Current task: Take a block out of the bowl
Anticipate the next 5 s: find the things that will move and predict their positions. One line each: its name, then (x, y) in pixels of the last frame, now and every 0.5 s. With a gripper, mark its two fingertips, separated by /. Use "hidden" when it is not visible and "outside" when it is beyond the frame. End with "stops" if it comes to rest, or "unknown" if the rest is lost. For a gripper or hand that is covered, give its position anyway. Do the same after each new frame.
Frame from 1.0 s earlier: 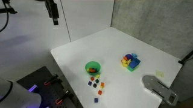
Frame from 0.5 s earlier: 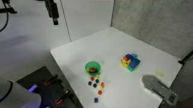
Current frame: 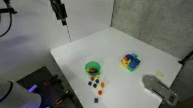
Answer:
gripper: (64, 26)/(59, 20) (78, 29)/(72, 25) (88, 38)/(80, 34) (91, 48)/(83, 44) (91, 50)/(83, 46) (92, 53)/(85, 49) (95, 59)/(88, 55) (95, 66)/(88, 62) (94, 71)/(88, 67) (94, 74)/(87, 69) (94, 74)/(88, 70)

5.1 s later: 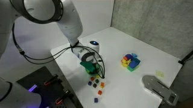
orange block: hidden hidden (91, 67) hidden hidden hidden hidden (101, 76) stops
dark green block: hidden hidden (94, 70) hidden hidden hidden hidden (106, 80) stops
gripper: (94, 74)/(89, 70) (94, 74)/(90, 71) (94, 69)/(90, 66) (97, 67)/(93, 64) (103, 75)/(99, 71) (105, 79)/(102, 74) (104, 79)/(101, 75) (106, 79)/(100, 72) (110, 69)/(103, 63) (102, 60)/(95, 54) (90, 54)/(83, 48)

